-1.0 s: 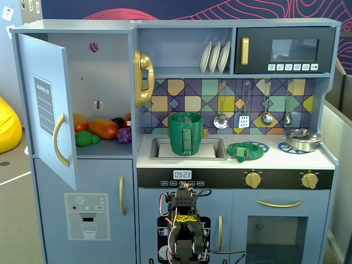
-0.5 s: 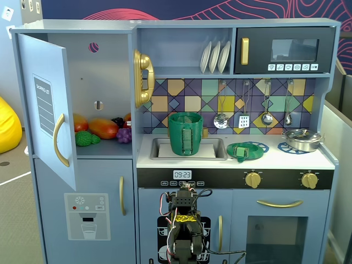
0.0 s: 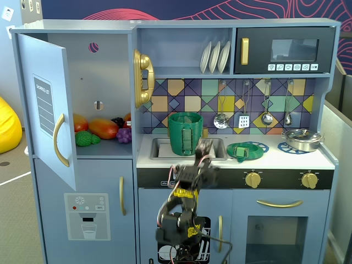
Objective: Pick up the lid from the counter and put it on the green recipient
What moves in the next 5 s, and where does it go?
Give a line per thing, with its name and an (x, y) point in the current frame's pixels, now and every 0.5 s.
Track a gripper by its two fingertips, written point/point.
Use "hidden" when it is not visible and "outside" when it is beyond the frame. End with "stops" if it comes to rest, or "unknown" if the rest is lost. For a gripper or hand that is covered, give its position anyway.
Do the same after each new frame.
green lid: (245, 151) (245, 151) (245, 151) (245, 151) (242, 147) (226, 132) (202, 114) (191, 108) (189, 111) (187, 114) (186, 115)
black robot gripper: (204, 163)/(213, 164) (223, 152)/(241, 153) (231, 151)/(247, 151) (237, 151)/(247, 152) (236, 147)/(245, 148) (220, 132)/(229, 134) (197, 114)/(206, 115) (187, 108)/(196, 109) (186, 111)/(195, 111) (184, 114)/(194, 113) (180, 112)/(194, 112)

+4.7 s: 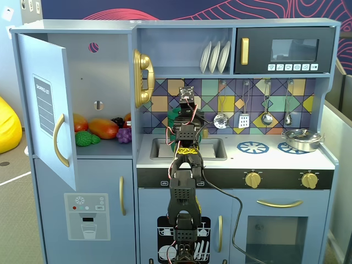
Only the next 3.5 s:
black robot gripper: (184, 115)/(194, 114) (178, 110)/(194, 111) (172, 106)/(195, 107) (181, 125)/(192, 126) (184, 158)/(190, 158) (185, 193)/(189, 193) stops

